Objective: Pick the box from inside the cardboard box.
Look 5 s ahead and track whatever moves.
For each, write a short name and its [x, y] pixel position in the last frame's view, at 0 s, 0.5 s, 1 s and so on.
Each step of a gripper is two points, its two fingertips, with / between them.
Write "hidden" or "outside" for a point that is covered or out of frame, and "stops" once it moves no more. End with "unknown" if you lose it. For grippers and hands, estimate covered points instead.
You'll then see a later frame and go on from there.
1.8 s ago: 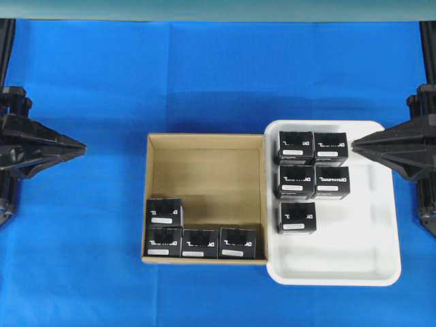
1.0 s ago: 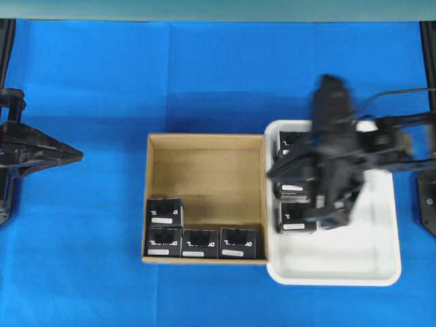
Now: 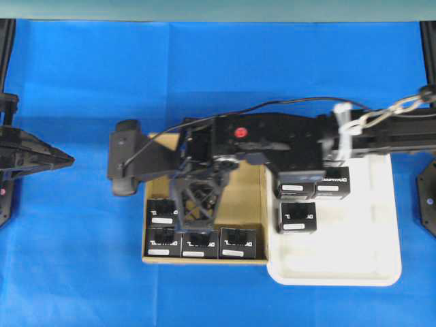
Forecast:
small black box with white label: [164, 213] [164, 213] [164, 213] [164, 213] [164, 213] [164, 213] [164, 208] [182, 193] [225, 176] [296, 189] [323, 205]
robot's right gripper: [181, 197]/[181, 190] [168, 231]/[165, 184] [163, 234]/[162, 190] [164, 224]/[164, 181] [162, 224]/[162, 181] [164, 228]/[163, 187] [164, 222]/[163, 192] [161, 208]/[161, 180] [209, 197]/[206, 166] [313, 222]/[311, 190] [350, 241]/[348, 211]

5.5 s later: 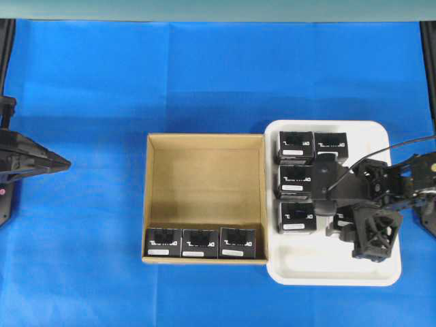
small black box with white label: [350, 221] [338, 220] [337, 222] [336, 225] stops
robot's left gripper: [61, 156]/[61, 156] [61, 156]/[61, 156] [61, 156]/[61, 156] [61, 158]/[61, 158] [61, 158]/[61, 158] [60, 158]/[60, 158] [59, 158]/[59, 158] [55, 156]/[55, 156] [52, 155]/[52, 155] stops
robot's right gripper: [343, 241]/[342, 213] [330, 240]/[330, 212] [327, 240]/[326, 212] [327, 248]/[326, 206] [330, 246]/[328, 200] [355, 224]/[348, 173] [382, 218]/[371, 165] [391, 215]/[378, 162] [390, 211]/[378, 158] [396, 210]/[383, 157] [402, 211]/[389, 157]

